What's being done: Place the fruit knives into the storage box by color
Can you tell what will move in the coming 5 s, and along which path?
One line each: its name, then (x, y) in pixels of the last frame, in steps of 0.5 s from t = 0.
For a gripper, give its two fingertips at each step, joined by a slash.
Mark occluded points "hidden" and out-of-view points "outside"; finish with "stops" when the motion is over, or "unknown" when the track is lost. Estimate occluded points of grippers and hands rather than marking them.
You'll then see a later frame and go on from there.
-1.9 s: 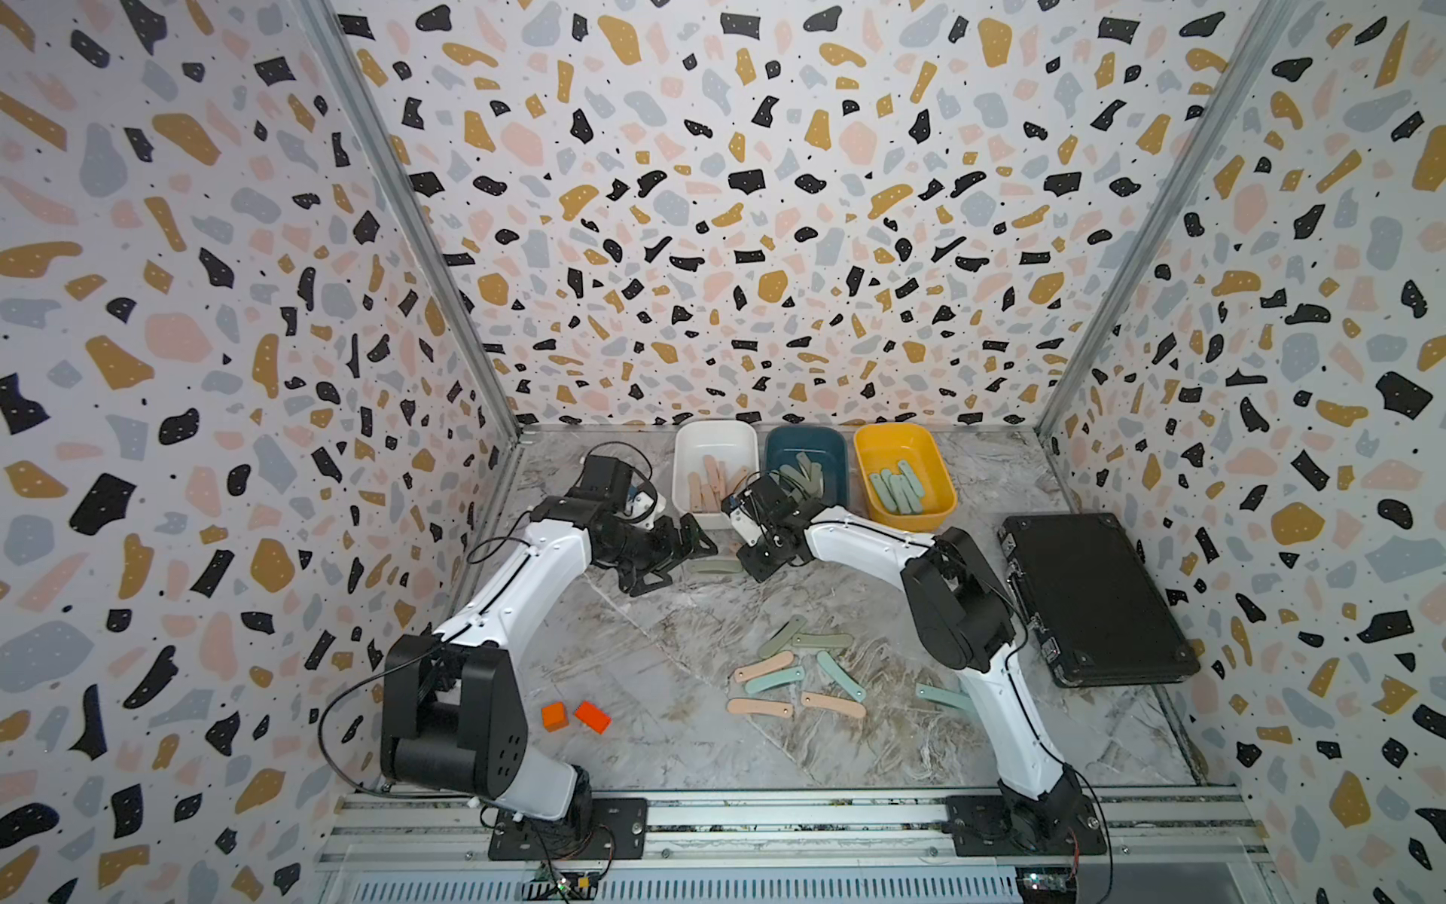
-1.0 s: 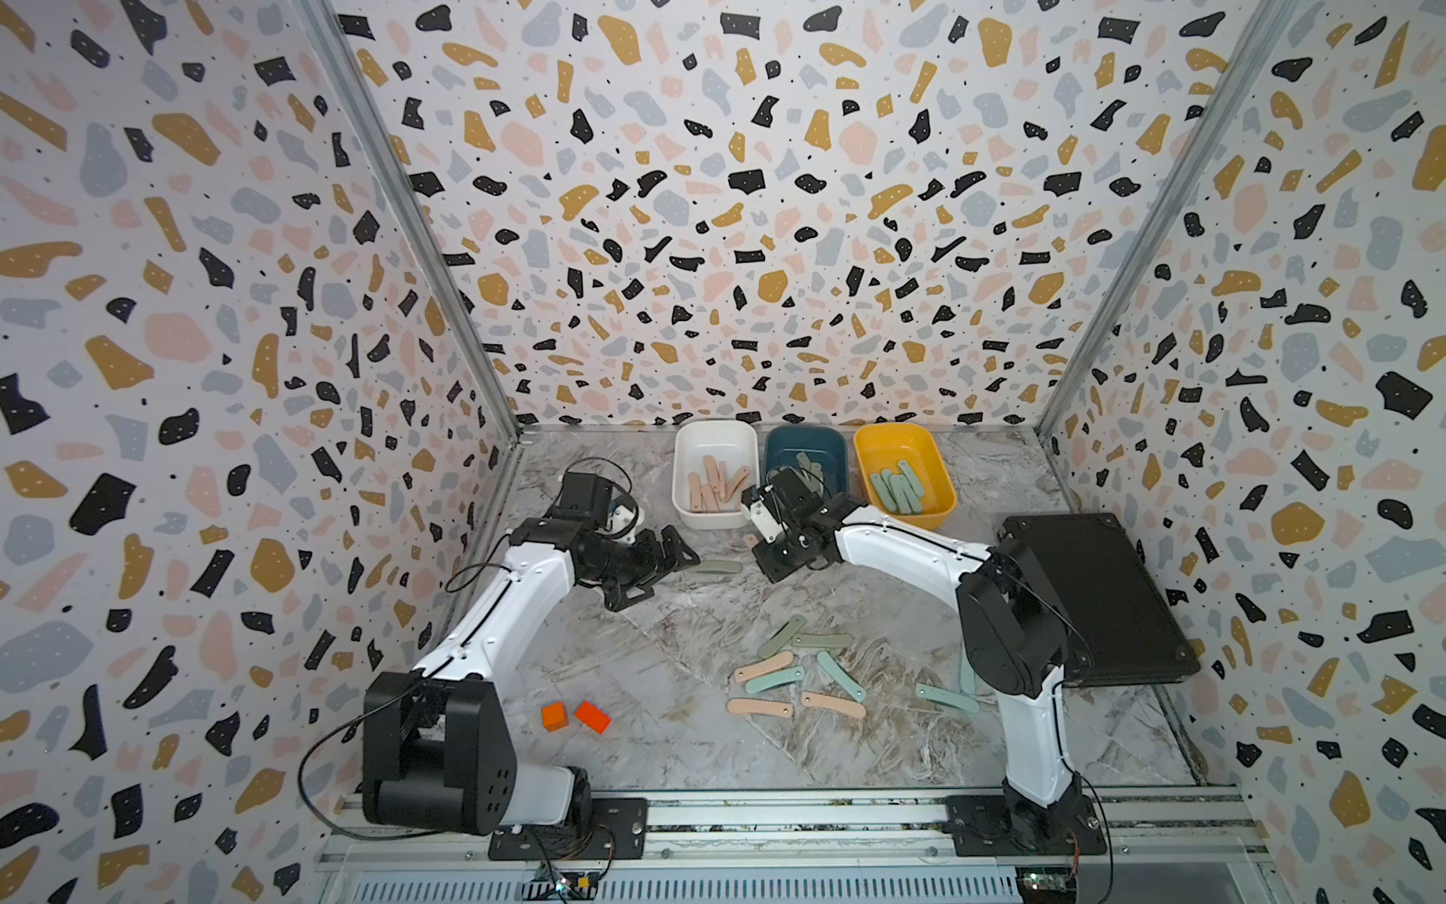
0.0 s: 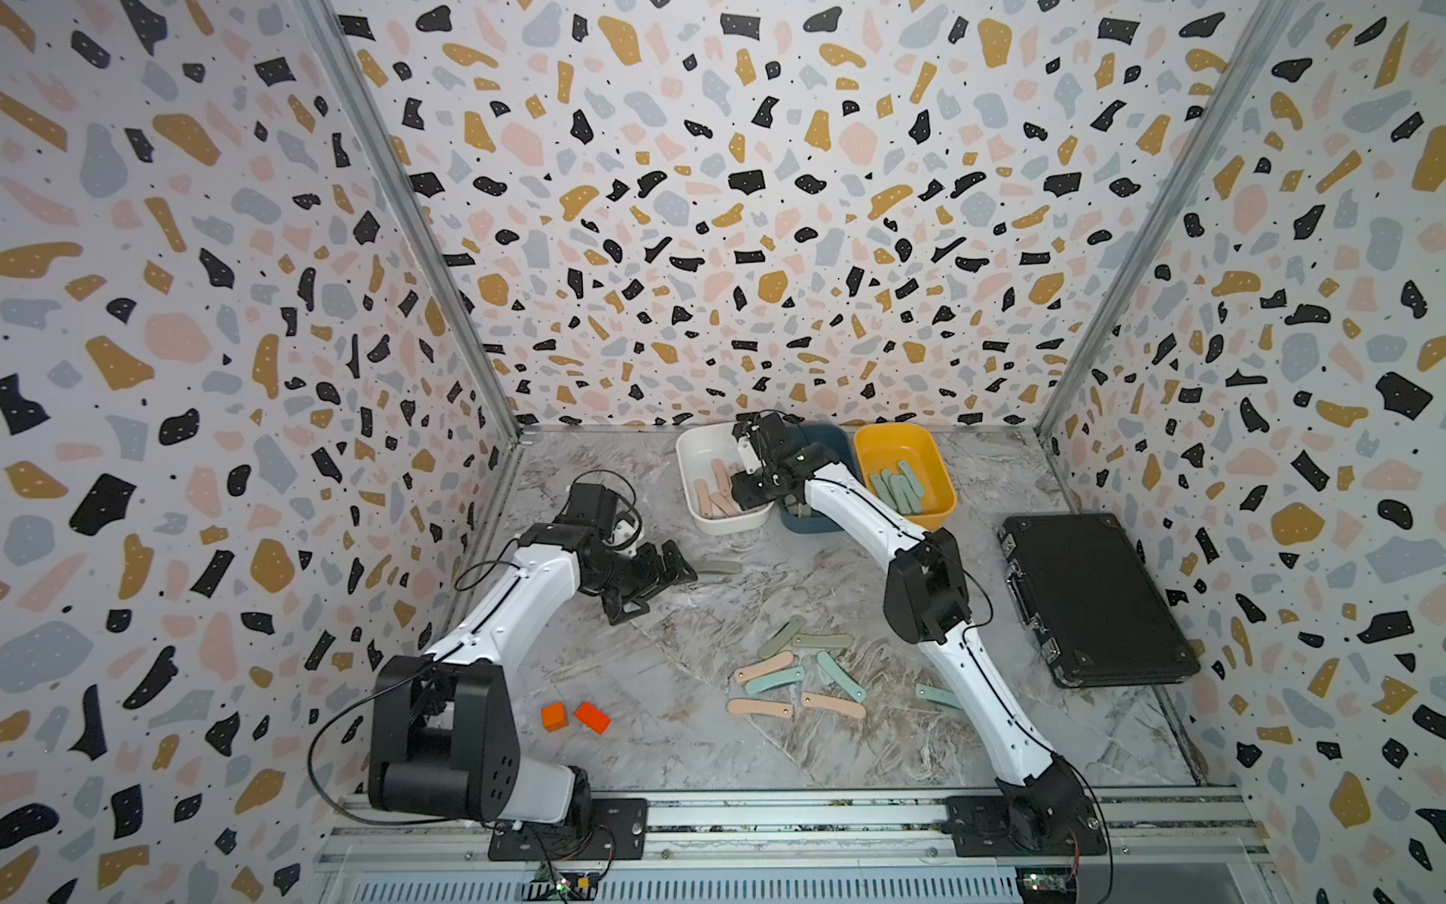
olive green fruit knife: (818, 642) (818, 642) (818, 642) (818, 642) hidden hidden hidden hidden (809, 488) stops
robot's left gripper: (650, 606)/(693, 577) (662, 623)/(705, 595) (689, 654)/(736, 633) (688, 657)/(735, 635) (688, 657)/(735, 636) (688, 649)/(735, 628) (686, 642)/(735, 623) (691, 641)/(742, 628) (738, 642)/(782, 647) (768, 644)/(794, 651) (773, 644)/(788, 648)
robot's right gripper: (728, 491)/(747, 485) (770, 547)/(790, 538) (815, 644)/(841, 629) (808, 647)/(837, 626) (816, 630)/(828, 622) (832, 605)/(842, 601) (805, 474)/(816, 472) (790, 485)/(812, 482) (823, 531)/(868, 527) (841, 586)/(887, 582) (842, 587)/(889, 585)

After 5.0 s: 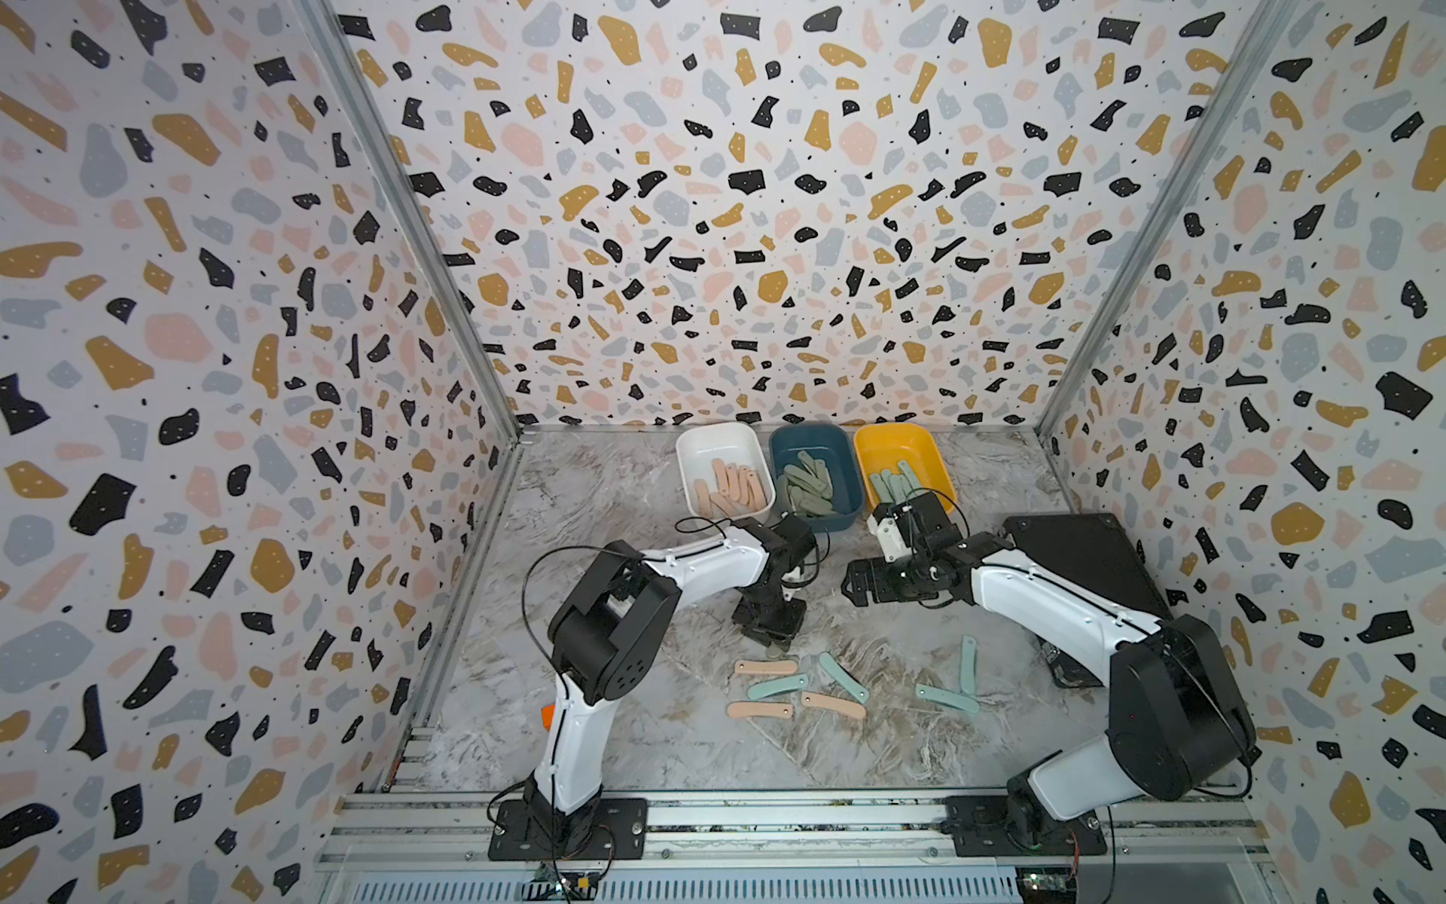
olive green fruit knife: (789, 637) (789, 637) (795, 636) (798, 635) (798, 635) (798, 635) hidden hidden (833, 532) (848, 493) (843, 497)
robot's left gripper: (773, 644)/(788, 648) (774, 644)/(790, 649) (782, 636)/(789, 638) (781, 621)/(808, 629) (775, 640)/(796, 649) (785, 644)/(793, 648) (804, 625)/(812, 627) (805, 623)/(815, 626) (742, 577)/(794, 577) (716, 594)/(769, 592) (703, 617)/(756, 614)
robot's right gripper: (842, 586)/(889, 583) (847, 591)/(893, 592) (839, 594)/(874, 601) (825, 588)/(849, 599) (836, 593)/(861, 605) (838, 590)/(860, 603) (817, 584)/(832, 598) (808, 583)/(810, 586) (832, 479)/(836, 480) (835, 470)/(846, 469) (862, 525)/(881, 522)

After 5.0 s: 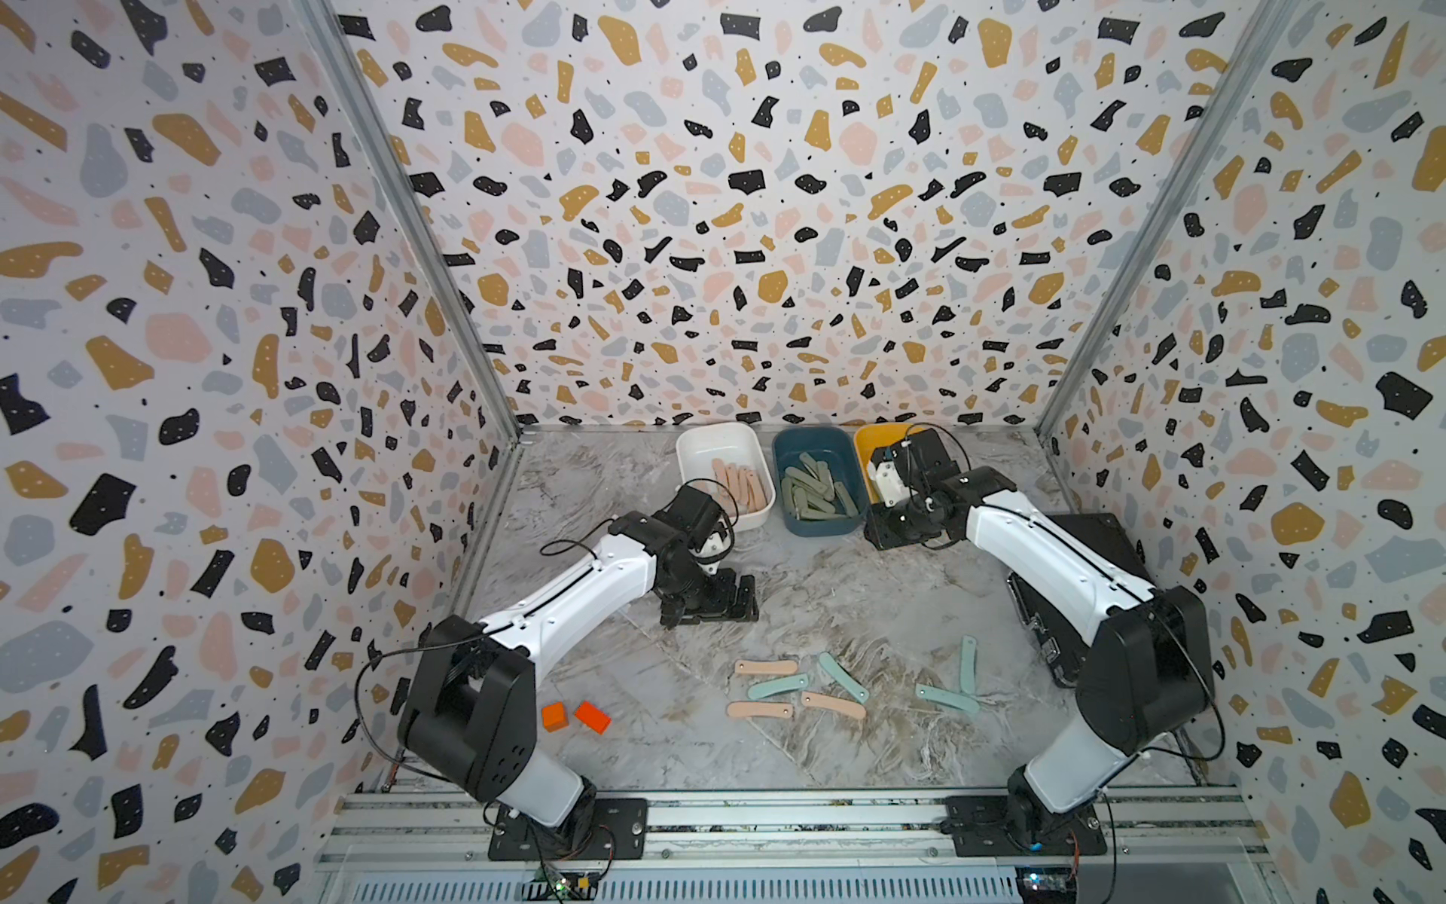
mint green fruit knife: (841, 676) (841, 676) (843, 678) (868, 628) (894, 499) stops
robot's left gripper: (702, 620)/(755, 617) (692, 657)/(745, 651) (694, 659)/(747, 652) (696, 653)/(748, 648) (702, 647)/(754, 643) (702, 640)/(754, 639) (704, 642)/(757, 642) (707, 670)/(761, 673) stops
robot's right gripper: (862, 536)/(881, 533) (822, 655)/(842, 647) (823, 666)/(835, 659) (847, 631)/(858, 626) (890, 453)/(900, 452) (881, 476)/(897, 473) (922, 514)/(945, 517) (950, 657)/(979, 664) (948, 676)/(978, 687) (954, 671)/(967, 677) (949, 666)/(962, 670)

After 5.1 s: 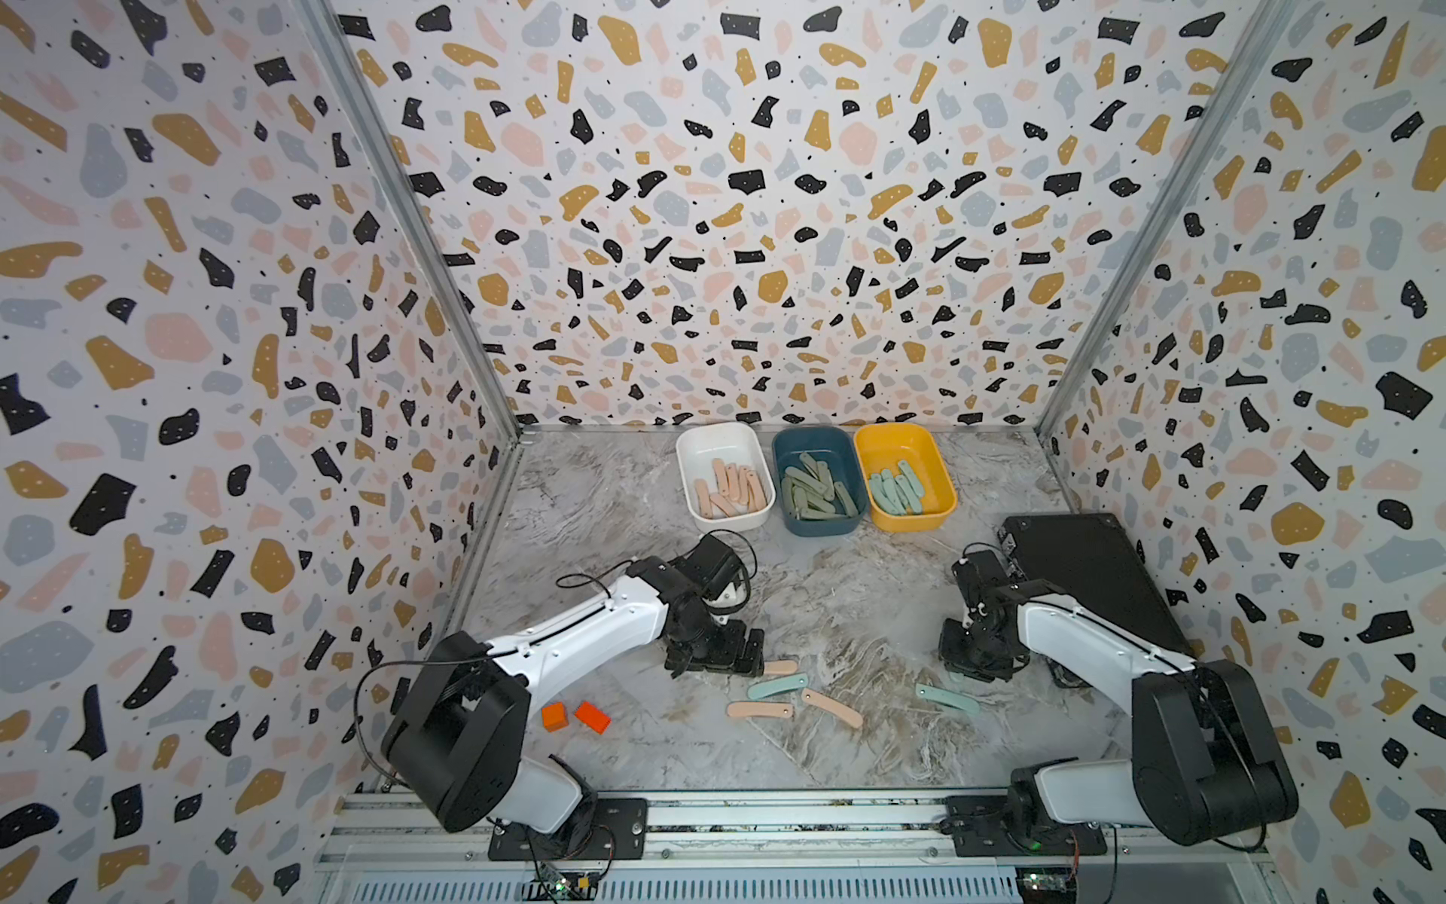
mint green fruit knife: (947, 701) (947, 701) (947, 701) (947, 701) (947, 701) (947, 701) (947, 701) (947, 701) hidden (942, 692) (934, 662)
robot's left gripper: (707, 666)/(761, 670) (700, 656)/(754, 655) (695, 653)/(748, 649) (690, 649)/(743, 642) (689, 645)/(741, 637) (686, 646)/(739, 638) (686, 665)/(740, 661) (691, 681)/(746, 676) stops
robot's right gripper: (948, 662)/(961, 667) (942, 638)/(954, 643) (937, 626)/(949, 630) (933, 577)/(945, 581) (901, 498)/(912, 500) (883, 488)/(900, 489) (916, 581)/(940, 586) (903, 694)/(945, 709) (897, 680)/(950, 702) (917, 665)/(947, 676) (931, 669)/(944, 673)

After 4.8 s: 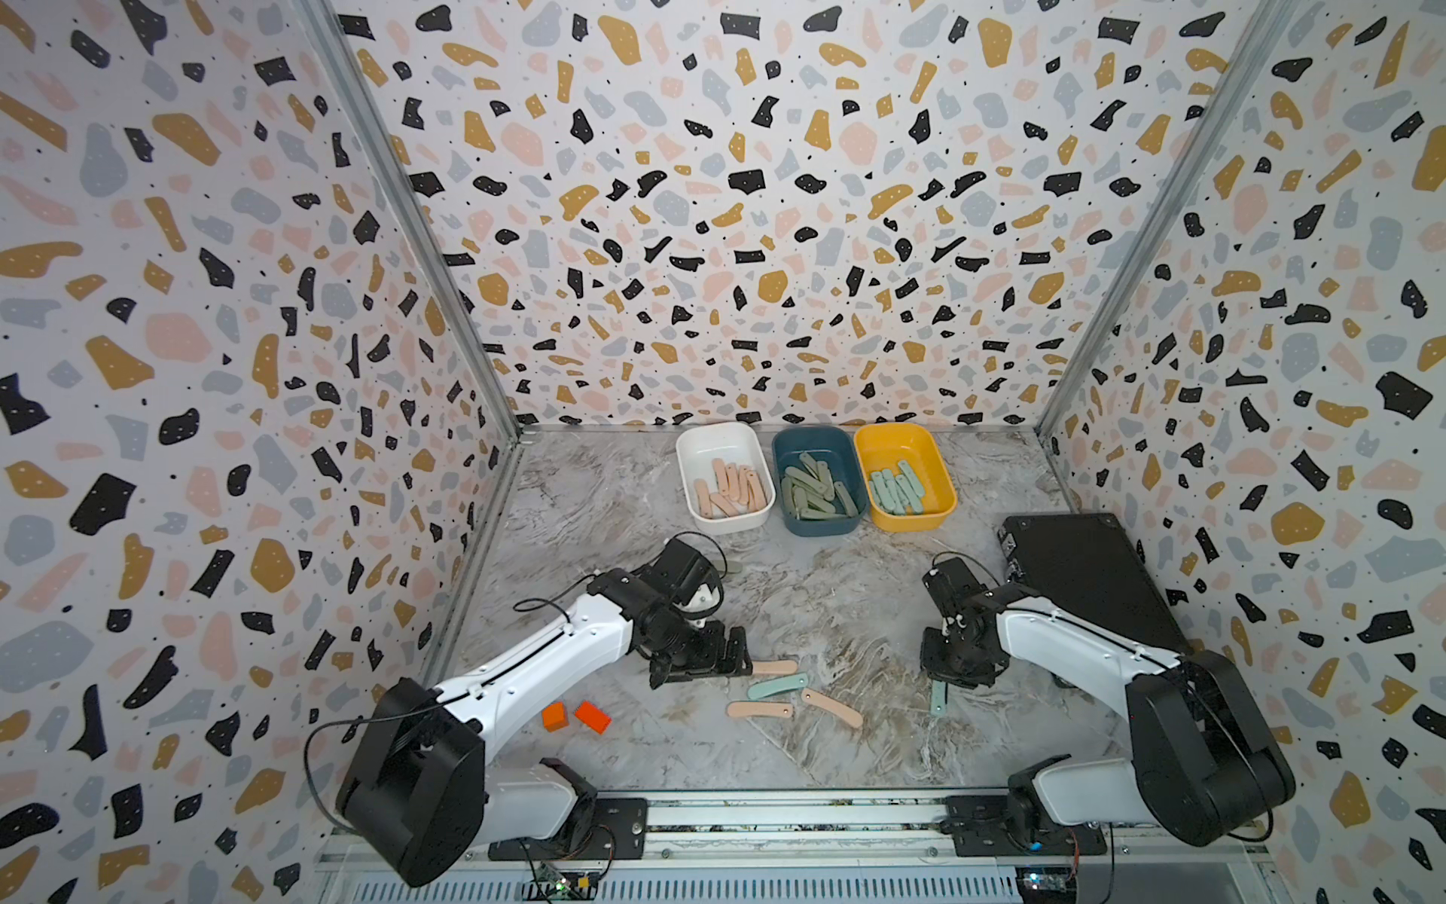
mint green fruit knife: (938, 689) (928, 621) (905, 505) (900, 492) stops
mint green fruit knife: (777, 685) (777, 685) (777, 685) (777, 685) (777, 685) (777, 685) (777, 675) (777, 663) (777, 651) (813, 611) (821, 597)
robot's left gripper: (696, 675)/(750, 669) (697, 668)/(750, 661) (704, 653)/(756, 649) (721, 655)/(766, 660) (748, 674)/(784, 688) (754, 678)/(785, 694) (753, 676)/(774, 688) (758, 683)/(766, 687) (773, 661)/(777, 662) (820, 613)/(822, 612) (830, 608)/(832, 607)
robot's right gripper: (932, 672)/(945, 676) (924, 617)/(936, 619) (899, 459)/(909, 460) (873, 470)/(896, 470) (882, 504)/(927, 510) (885, 561)/(929, 570) (880, 551)/(922, 564) (879, 551)/(921, 564) (874, 563)/(914, 575) (847, 554)/(859, 569) (816, 554)/(816, 560)

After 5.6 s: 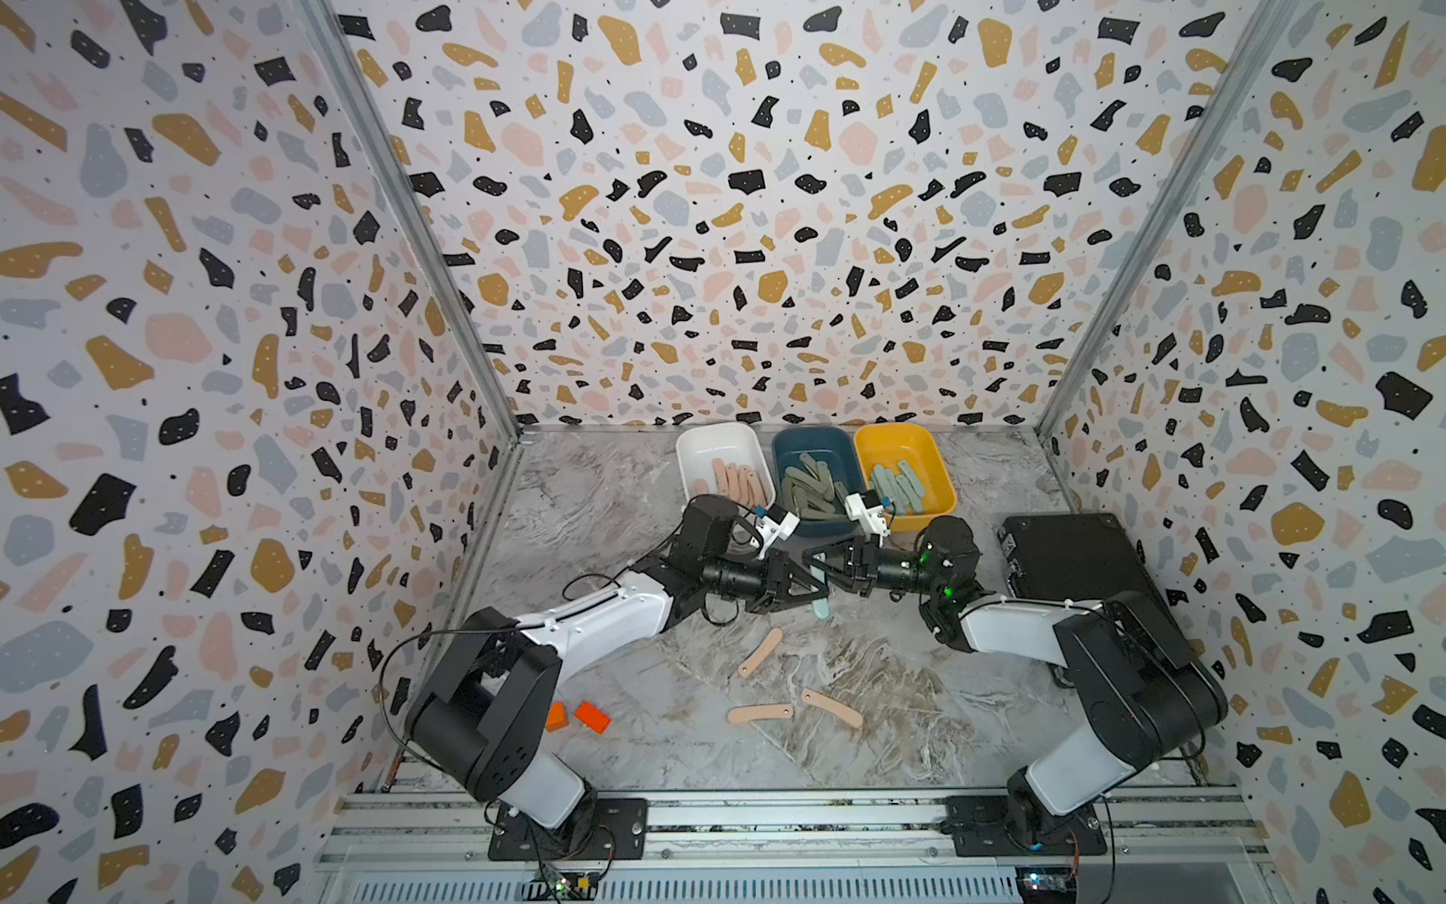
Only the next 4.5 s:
mint green fruit knife: (820, 590) (831, 556) (884, 500) (899, 493) hidden (897, 490) stops
robot's left gripper: (824, 593)/(825, 592) (796, 607)/(824, 589) (729, 596)/(778, 587) (713, 615)/(765, 615) (744, 638)/(780, 649) (760, 648)/(770, 652) (750, 581)/(752, 581) (751, 591)/(779, 599) (749, 642)/(769, 650) (749, 624)/(757, 626)
robot's right gripper: (809, 559)/(808, 562) (811, 536)/(812, 538) (884, 466)/(889, 467) (887, 471)/(909, 472) (877, 515)/(927, 516) (876, 542)/(924, 546) (873, 587)/(921, 589) (871, 623)/(919, 624) stops

